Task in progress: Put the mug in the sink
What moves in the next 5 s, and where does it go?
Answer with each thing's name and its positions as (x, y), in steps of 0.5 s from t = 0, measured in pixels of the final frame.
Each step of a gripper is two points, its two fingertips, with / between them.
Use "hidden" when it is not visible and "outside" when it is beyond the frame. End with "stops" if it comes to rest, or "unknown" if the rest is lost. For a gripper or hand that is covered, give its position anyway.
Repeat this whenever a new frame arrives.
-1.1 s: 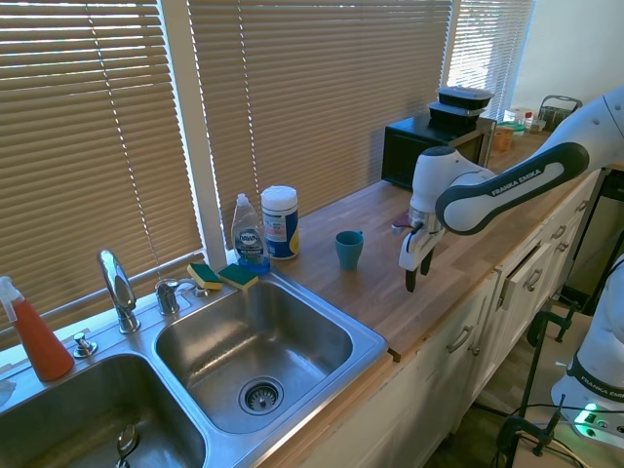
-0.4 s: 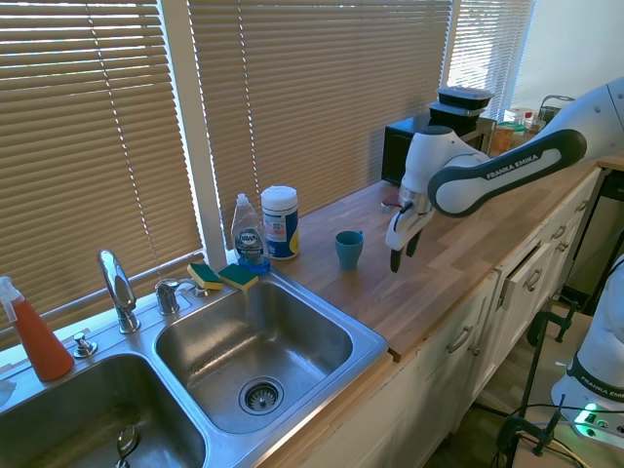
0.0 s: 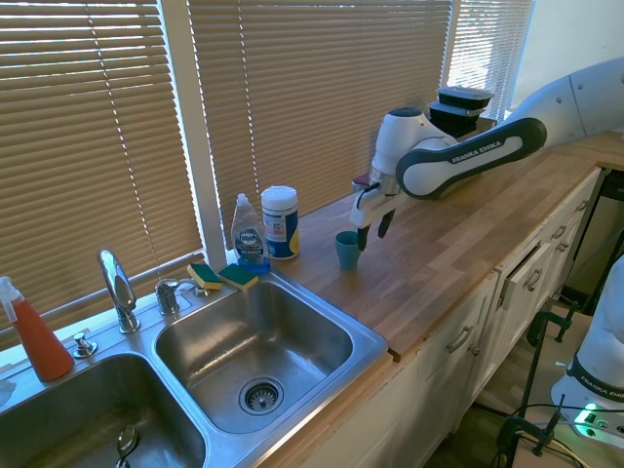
teal mug: (349, 250) (349, 250) (349, 250) (349, 250) (349, 250) (349, 249) (348, 249) (339, 239) (306, 259) (277, 306) (271, 347)
gripper: (381, 236)/(362, 248) (356, 233)/(335, 244) (348, 247)/(327, 258) (348, 259)/(327, 269) (347, 259)/(332, 266) (344, 260)/(337, 263) (338, 258)/(338, 258) (330, 247)/(329, 248) (292, 269)/(292, 269) (263, 318)/(263, 318) (259, 363)/(259, 363)

